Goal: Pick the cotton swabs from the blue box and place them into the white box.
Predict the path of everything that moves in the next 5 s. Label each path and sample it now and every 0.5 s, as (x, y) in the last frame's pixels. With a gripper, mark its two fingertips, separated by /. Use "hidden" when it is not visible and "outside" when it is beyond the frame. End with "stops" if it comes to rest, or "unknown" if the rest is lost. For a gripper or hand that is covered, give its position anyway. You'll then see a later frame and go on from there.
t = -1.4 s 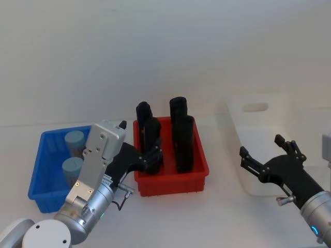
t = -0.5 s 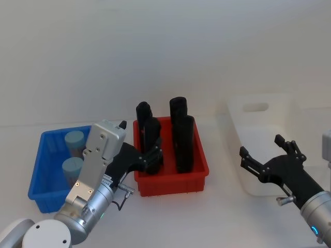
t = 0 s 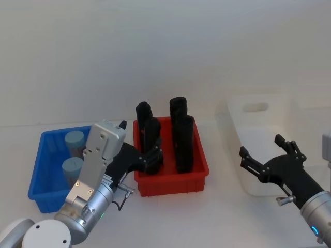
cotton swab jar with blue lid: (76, 174) (76, 174) (76, 174) (76, 174) hidden hidden (75, 174) (75, 174) (73, 173) (70, 173) (71, 169)
robot's left gripper: (124, 125)/(157, 141) (124, 125)/(157, 141) (123, 125)/(157, 140) (107, 127)/(141, 139) (83, 132)/(115, 141) (75, 135)/(106, 143) (70, 146)/(101, 153) (59, 151)/(90, 157) (51, 157)/(81, 161) (56, 162)/(79, 164) (60, 159)/(80, 160)

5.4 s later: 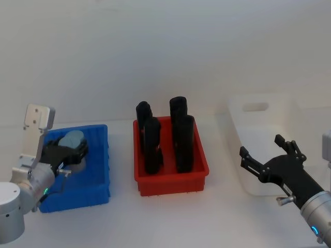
cotton swab jar with blue lid: (72, 154) (89, 136) (117, 128) (130, 127) (136, 126) stops
robot's left gripper: (62, 140)/(82, 144) (81, 121)/(101, 127) (111, 111)/(130, 120) (126, 108)/(145, 118) (130, 107)/(149, 118) stops
robot's right gripper: (242, 150)/(276, 138) (242, 150)/(276, 138) (242, 150)/(276, 138) (242, 150)/(276, 138) (234, 140)/(268, 127) (201, 116)/(234, 100) (176, 113)/(207, 97) (190, 113)/(221, 100) (199, 114)/(230, 101) (206, 100)/(238, 86) (211, 93)/(242, 78)

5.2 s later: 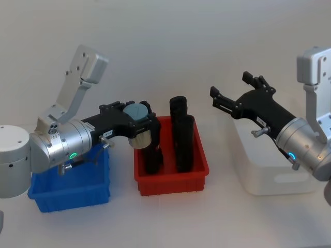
robot's right gripper: (213, 90)/(244, 75) (209, 97)/(239, 82) (210, 93)/(242, 78) (224, 54)/(260, 39) (236, 36)/(275, 21) (243, 47)/(283, 34) (243, 63)/(282, 51) (242, 67)/(280, 57) (242, 66)/(280, 56) (242, 66)/(280, 56) (235, 77)/(271, 67)

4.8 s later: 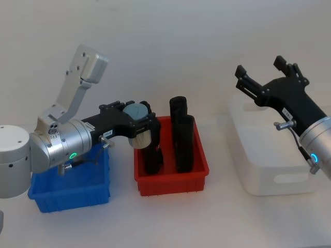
robot's right gripper: (238, 71)/(275, 61) (225, 95)/(259, 86) (203, 125)/(234, 113) (181, 148)/(209, 132) (161, 159)/(189, 141) (152, 158)/(181, 140) (143, 156)/(172, 139) (142, 153)/(171, 136) (142, 150)/(172, 132) (139, 147)/(169, 129) (135, 145)/(165, 127)

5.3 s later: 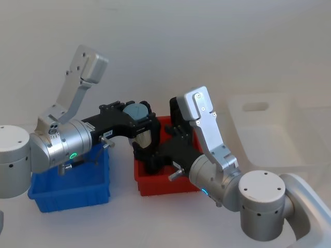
cotton swab jar with blue lid: (138, 126) (138, 126) (138, 126) (138, 126) (138, 126) (137, 126) (137, 126) (140, 126) (146, 126) (153, 128) (167, 127)
robot's right gripper: (134, 145)/(164, 127) (130, 144)/(160, 126) (127, 144)/(156, 126) (123, 145)/(153, 126) (125, 142)/(146, 128) (126, 141)/(145, 128) (126, 140)/(144, 128) (129, 140)/(148, 128) (136, 141)/(156, 129) (146, 143)/(165, 132) (156, 143)/(177, 132)

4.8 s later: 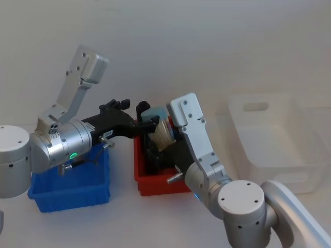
cotton swab jar with blue lid: (159, 129) (181, 124) (202, 119) (224, 115) (247, 115) (271, 116) (281, 142) (282, 168) stops
robot's right gripper: (152, 143)/(172, 132) (166, 142)/(186, 131) (187, 137)/(208, 128) (219, 126)/(242, 117) (245, 120)/(268, 113) (263, 125)/(286, 119) (271, 134)/(293, 129) (265, 139)/(298, 131) (265, 133)/(299, 125) (266, 130)/(300, 121) (259, 135)/(293, 126)

